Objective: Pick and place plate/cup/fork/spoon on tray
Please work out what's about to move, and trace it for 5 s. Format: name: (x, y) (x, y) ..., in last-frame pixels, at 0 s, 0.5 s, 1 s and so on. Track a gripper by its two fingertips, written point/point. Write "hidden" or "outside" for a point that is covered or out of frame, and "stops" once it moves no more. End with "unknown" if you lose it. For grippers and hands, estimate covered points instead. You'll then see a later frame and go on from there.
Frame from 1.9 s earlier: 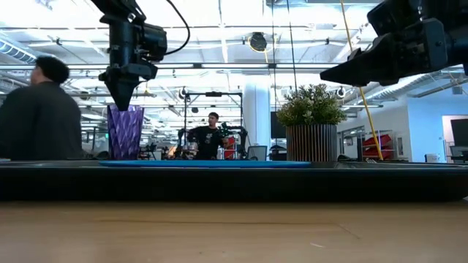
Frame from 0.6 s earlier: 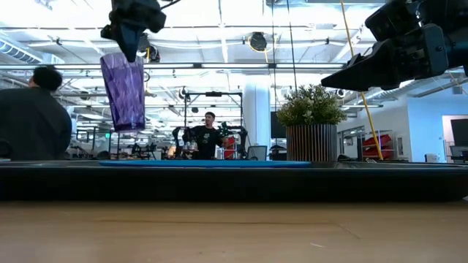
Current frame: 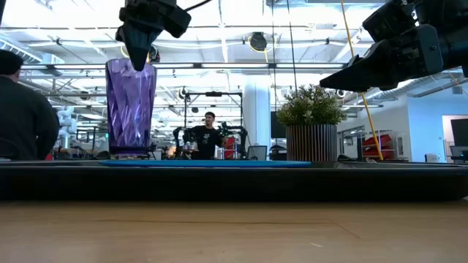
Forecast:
purple faceted cup: (131, 107) (141, 111) (135, 119) (135, 124) stops
robot's left gripper: (138, 70)/(138, 70) (147, 74)/(147, 74) (140, 83)/(140, 83) (142, 90)/(142, 89) (142, 91)/(143, 89) (139, 88)/(141, 87) (156, 63)/(158, 61) (137, 26)/(139, 20) outside outside outside
robot's right gripper: (327, 80)/(321, 83) (328, 84)/(322, 86) (329, 86)/(323, 89) (330, 87)/(323, 90) (330, 89)/(324, 92) (330, 89)/(324, 92) (330, 89)/(324, 92) (331, 92)/(325, 95) (333, 100)/(328, 103) (374, 128)/(362, 132) (392, 130)/(374, 134)

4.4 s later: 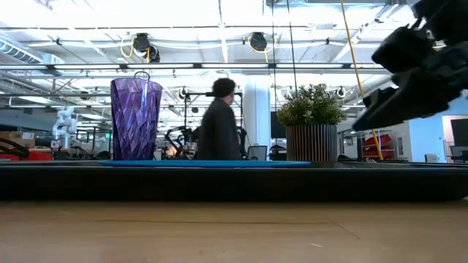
robot's right gripper: (366, 123)/(355, 127) (391, 129)/(374, 133) (401, 141)/(382, 144) (419, 140)/(397, 144) (414, 127)/(391, 133) stops

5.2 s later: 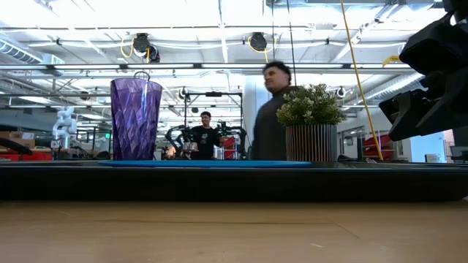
spoon with orange handle: hidden hidden hidden hidden hidden hidden (51, 77) (102, 57) (177, 61) (245, 90) (313, 119)
robot's left gripper: outside outside outside outside outside outside outside (142, 54)/(142, 54) (241, 75)/(241, 75) (295, 103)/(295, 103) (303, 121)/(303, 121)
robot's right gripper: (415, 130)/(392, 136) (415, 130)/(392, 136) (417, 134)/(394, 139) (417, 135)/(394, 139) (417, 134)/(394, 139) (417, 135)/(394, 139) (418, 136)/(394, 140) (397, 130)/(379, 132) (382, 122)/(367, 123) (433, 161)/(408, 159) (435, 163)/(409, 160)

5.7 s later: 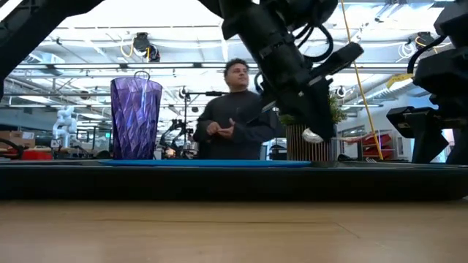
spoon with orange handle: (331, 137) (324, 159) (320, 165) stops
robot's left gripper: (326, 138)/(326, 138) (324, 141)/(329, 138) (322, 142)/(329, 138) (329, 95)/(335, 90) outside outside outside outside outside outside outside
robot's right gripper: (444, 167)/(416, 165) (444, 167)/(416, 164) (448, 168)/(419, 165) (450, 171)/(420, 168) (431, 166)/(408, 163) (382, 125)/(369, 127) (341, 70)/(337, 73) (331, 76)/(330, 75) (332, 30)/(332, 28) (348, 68)/(344, 73) (344, 56)/(341, 58)

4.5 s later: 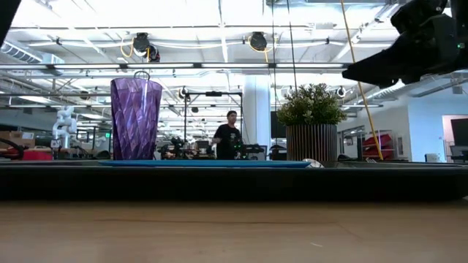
robot's right gripper: (348, 68)/(344, 73) (344, 56)/(341, 58) (336, 71)/(336, 70) (323, 71)/(326, 72) (336, 105)/(341, 106) (370, 131)/(377, 129) (371, 130)/(380, 129) (381, 133)/(395, 131) (389, 148)/(403, 143) (387, 158)/(401, 153) (400, 167)/(414, 161)

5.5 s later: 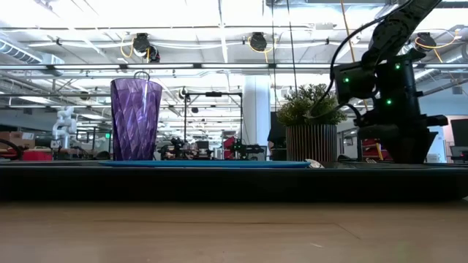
fork with red handle: (401, 167) (400, 167) (399, 167) (399, 167) (399, 167) (396, 164) (368, 138) (373, 125) (371, 114) (371, 118) (374, 129)
robot's right gripper: (405, 171)/(415, 167) (402, 171)/(410, 168) (404, 170)/(405, 169) (404, 170)/(405, 169) (403, 170)/(404, 169) (397, 164)/(398, 164) (358, 138)/(359, 138) (367, 128)/(368, 128) (354, 112)/(356, 112) (346, 124)/(348, 124) (354, 132)/(356, 133)

